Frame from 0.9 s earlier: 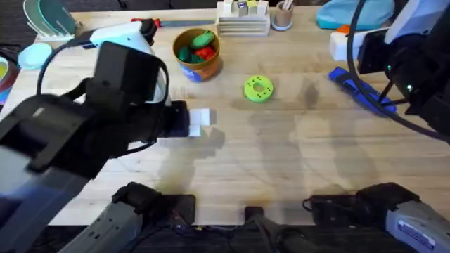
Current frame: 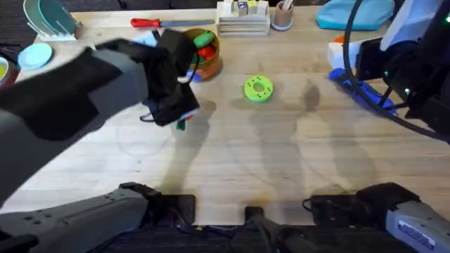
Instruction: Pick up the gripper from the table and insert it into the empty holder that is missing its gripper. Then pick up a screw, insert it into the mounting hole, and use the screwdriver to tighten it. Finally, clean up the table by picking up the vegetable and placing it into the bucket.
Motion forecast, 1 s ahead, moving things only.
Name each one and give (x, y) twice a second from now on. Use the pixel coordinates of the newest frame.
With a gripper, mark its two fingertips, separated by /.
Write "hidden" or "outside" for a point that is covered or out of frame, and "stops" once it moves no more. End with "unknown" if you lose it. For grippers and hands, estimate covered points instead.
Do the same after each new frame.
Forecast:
dark green toy vegetable: (183, 117) (190, 40) (194, 41)
left gripper: (191, 116)/(176, 118) (197, 37)/(183, 40) (208, 13)/(159, 34)
right gripper: (339, 39)/(333, 46) (337, 41)/(330, 49) (334, 55)/(329, 63)

